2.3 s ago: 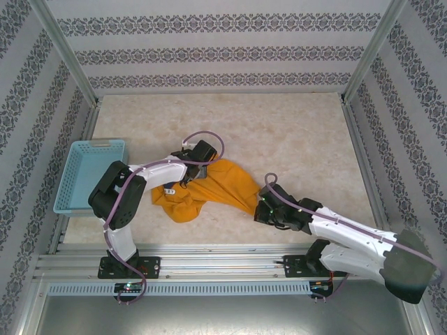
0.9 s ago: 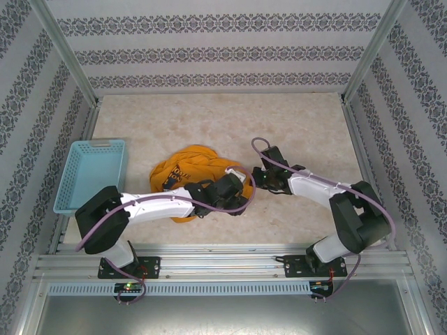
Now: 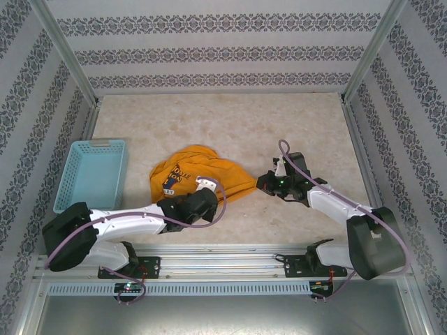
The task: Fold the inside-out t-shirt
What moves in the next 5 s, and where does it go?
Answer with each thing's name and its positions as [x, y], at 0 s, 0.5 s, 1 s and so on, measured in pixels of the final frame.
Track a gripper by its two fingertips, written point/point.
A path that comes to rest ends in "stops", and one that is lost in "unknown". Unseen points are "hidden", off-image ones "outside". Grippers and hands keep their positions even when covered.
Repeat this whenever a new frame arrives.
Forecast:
orange t-shirt: [196, 180] [196, 180] [196, 181] [196, 181] [197, 182] [198, 182] [199, 182] [202, 182] [205, 183] [207, 185] [213, 192]
robot's left gripper: [211, 200]/[211, 200] [225, 208]/[225, 208] [231, 209]/[232, 209] [230, 211]/[230, 211] [228, 210]/[229, 210] [230, 212]/[230, 212] [232, 211]/[232, 211] [235, 211]/[239, 213] [218, 188]/[236, 198] [166, 163]/[187, 163] [192, 174]/[195, 174]
robot's right gripper: [256, 184]/[256, 184] [255, 194]/[263, 196] [240, 204]/[251, 206] [240, 205]/[250, 207] [264, 211]/[268, 212] [251, 202]/[260, 202] [263, 198]/[266, 197] [279, 198]/[282, 199] [284, 192]/[294, 197] [253, 196]/[271, 199] [257, 194]/[260, 194]

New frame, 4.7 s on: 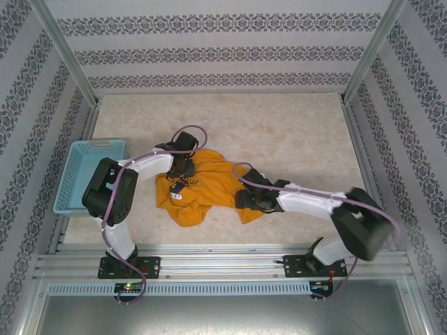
orange t-shirt: [206, 186] [216, 191] [215, 177] [207, 174] [198, 172] [221, 177] [244, 183] [247, 183] [247, 177] [247, 173] [254, 173]
robot's left gripper: [179, 172]/[188, 172] [204, 181]/[205, 181] [204, 143]/[204, 143] [189, 136]/[190, 136] [182, 127]/[183, 127] [176, 143]/[177, 142] [183, 175]/[201, 171] [187, 196]/[203, 197] [202, 183]/[202, 183] [186, 157]/[186, 157] [199, 181]/[199, 181]
robot's right gripper: [241, 201]/[258, 201] [271, 181]/[272, 182] [258, 136]/[267, 138] [212, 202]/[230, 195] [212, 197]/[212, 197] [283, 154]/[284, 154] [267, 166]/[281, 167] [247, 194]/[268, 197] [253, 187]/[254, 187] [289, 158]/[289, 158] [257, 172]/[272, 172]

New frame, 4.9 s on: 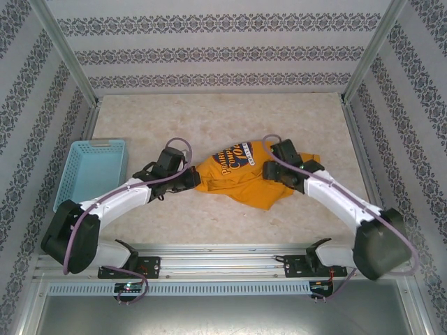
robot's left gripper: [199, 179]/[199, 179] [202, 177]/[202, 177] [202, 174]/[202, 173] [204, 174]/[204, 174] [198, 170]/[198, 170] [185, 148]/[191, 145] [194, 175]/[208, 176] [215, 184]/[221, 186] [212, 195]/[212, 195] [197, 178]/[203, 177] [194, 178]/[208, 179]
robot's right gripper: [268, 170]/[282, 171] [221, 191]/[231, 189] [217, 167]/[224, 166] [212, 171]/[220, 170] [220, 165]/[220, 165] [226, 174]/[226, 174] [233, 174]/[233, 174] [228, 175]/[228, 175] [232, 178]/[232, 178] [236, 184]/[236, 185] [248, 179]/[249, 179]

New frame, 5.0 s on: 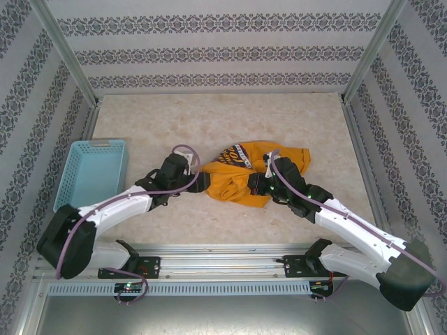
robot's left gripper: [194, 177]/[208, 178] [210, 187]/[224, 190] [203, 159]/[203, 159] [211, 159]/[212, 159] [206, 163]/[207, 163] [206, 165]/[206, 164] [205, 163]/[206, 163] [190, 160]/[190, 160] [197, 155]/[198, 155] [192, 163]/[192, 163] [191, 164]/[191, 164]
robot's right gripper: [248, 179]/[249, 179] [247, 179]/[247, 179] [263, 186]/[264, 186] [261, 172]/[270, 173] [246, 190]/[259, 191] [236, 186]/[240, 187] [236, 178]/[241, 179] [249, 175]/[249, 175] [253, 180]/[253, 180] [252, 178]/[262, 179] [251, 191]/[260, 190]

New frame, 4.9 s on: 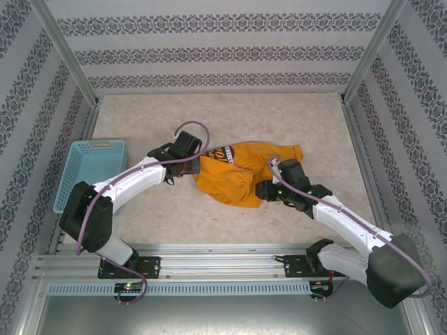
orange t-shirt: [247, 171] [247, 171] [247, 171] [247, 171] [244, 169] [251, 164] [252, 163] [253, 163] [255, 164] stops
robot's left gripper: [190, 164]/[191, 164] [191, 164]/[191, 164] [191, 165]/[192, 165] [189, 163]/[189, 163] [193, 138]/[194, 138] [220, 123]/[237, 127] [226, 174]/[238, 180] [233, 178]/[235, 179] [245, 186]/[246, 187] [258, 199]/[258, 199] [260, 198]/[260, 198]
robot's right gripper: [256, 189]/[264, 188] [244, 193]/[253, 190] [236, 190]/[248, 185] [244, 189]/[245, 188] [258, 184]/[258, 184] [251, 182]/[251, 182] [252, 175]/[252, 175] [255, 178]/[255, 178] [282, 184]/[286, 187] [279, 197]/[285, 201] [268, 204]/[275, 207]

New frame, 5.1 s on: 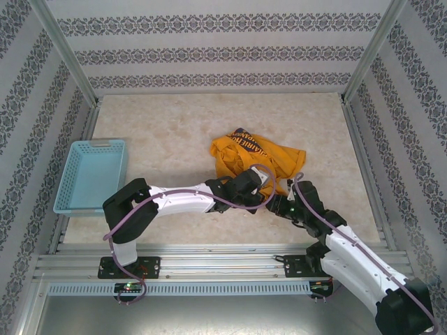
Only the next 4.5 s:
orange t-shirt: [256, 165] [256, 165] [256, 165] [256, 167] [253, 167] [248, 167] [246, 167] [247, 166] [239, 156] [232, 168]
robot's left gripper: [260, 198]/[260, 198] [258, 200]/[258, 200] [258, 200]/[258, 200] [243, 179]/[255, 185] [237, 166]/[252, 172] [213, 161]/[229, 163] [209, 136]/[229, 137] [203, 137]/[212, 136] [179, 115]/[180, 115] [181, 123]/[186, 122]
robot's right gripper: [267, 201]/[274, 204] [266, 198]/[273, 199] [271, 194]/[271, 194] [279, 206]/[279, 206] [286, 208]/[286, 208] [282, 209]/[282, 209] [272, 191]/[284, 197] [257, 188]/[260, 189] [285, 159]/[285, 159] [297, 160]/[297, 160]

